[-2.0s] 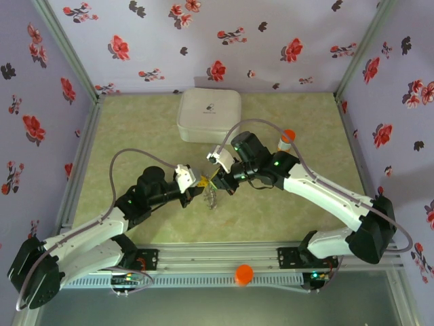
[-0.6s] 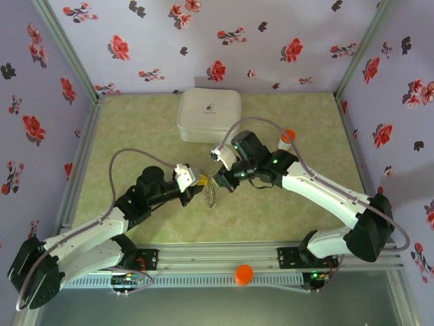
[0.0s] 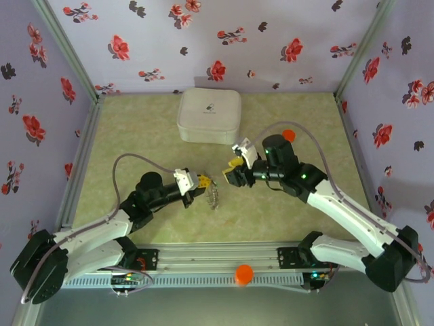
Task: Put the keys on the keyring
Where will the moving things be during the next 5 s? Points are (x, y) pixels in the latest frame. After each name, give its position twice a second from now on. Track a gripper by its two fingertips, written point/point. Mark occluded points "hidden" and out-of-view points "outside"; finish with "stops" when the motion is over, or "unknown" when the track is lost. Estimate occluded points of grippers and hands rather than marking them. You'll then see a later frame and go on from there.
metal keyring plate with small rings: (212, 192) (213, 195) (215, 197) (216, 197) (217, 196) (218, 196) (219, 197) (218, 198) (212, 199) (214, 200) (216, 200)
key with green tag: (214, 183) (216, 186) (218, 189) (218, 189) (218, 189) (218, 188) (218, 188) (218, 189) (218, 194) (218, 193) (219, 191)
key with blue tag: (212, 185) (214, 188) (216, 192) (216, 192) (216, 191) (216, 190) (217, 191) (218, 193) (216, 197) (216, 194) (216, 190)
robot's left gripper: (210, 181)/(211, 182) (214, 186)/(214, 186) (215, 187)/(215, 187) (213, 182)/(215, 188) (213, 186)/(213, 187) (213, 187)/(213, 188) (214, 187)/(214, 187) (214, 187)/(214, 188) (212, 186)/(213, 191) (213, 190)/(213, 191) (213, 191)/(213, 192)
robot's right gripper: (224, 173)/(230, 164) (218, 188)/(219, 179) (216, 187)/(216, 185) (216, 185)/(216, 185) (216, 186)/(216, 185) (220, 187)/(220, 178) (216, 189)/(217, 181) (216, 186)/(216, 185) (215, 190)/(215, 189) (215, 191)/(215, 190) (219, 195)/(220, 187)

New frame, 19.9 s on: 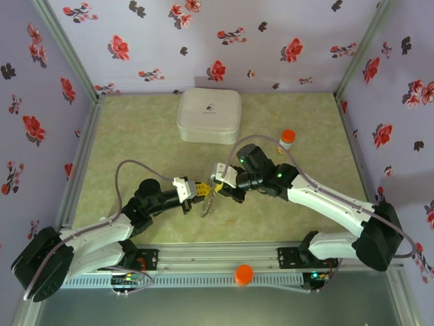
key with green tag: (216, 189) (216, 188) (216, 190) (216, 189) (216, 188) (217, 186) (218, 184) stops
robot's right gripper: (216, 189)/(216, 189) (216, 189)/(216, 187) (221, 192)/(222, 186) (220, 198)/(221, 191) (215, 197)/(217, 189) (214, 194)/(216, 186) (215, 191)/(217, 183) (215, 188)/(217, 183) (217, 182)/(217, 182) stops

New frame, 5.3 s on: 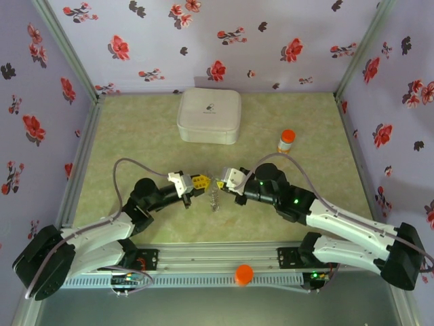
metal keyring plate with small rings: (213, 193) (211, 192) (211, 192) (202, 193) (180, 195) (157, 196) (161, 197) (186, 199) (197, 200) stops
key with green tag: (218, 181) (218, 181) (219, 182) (220, 183) hidden hidden hidden hidden hidden hidden (233, 200)
key with blue tag: (214, 184) (212, 183) (214, 185) (205, 186) (182, 187) (159, 188) (165, 189) (193, 190) (206, 191) stops
robot's left gripper: (210, 180)/(211, 181) (209, 180)/(209, 180) (207, 181)/(209, 184) (200, 172)/(207, 184) (151, 152)/(162, 154) (108, 158)/(118, 153) (117, 159)/(126, 154) (122, 159)/(131, 154) (122, 160)/(133, 156) (121, 159)/(133, 155) (121, 153)/(139, 150)
robot's right gripper: (219, 182)/(219, 181) (218, 181)/(218, 181) (219, 184)/(219, 184) (220, 177)/(221, 177) (209, 173)/(209, 172) (165, 181)/(165, 181) (179, 182)/(179, 182) (222, 193)/(222, 193) (238, 199)/(238, 198) (244, 199)/(244, 191) (273, 154)/(282, 151)

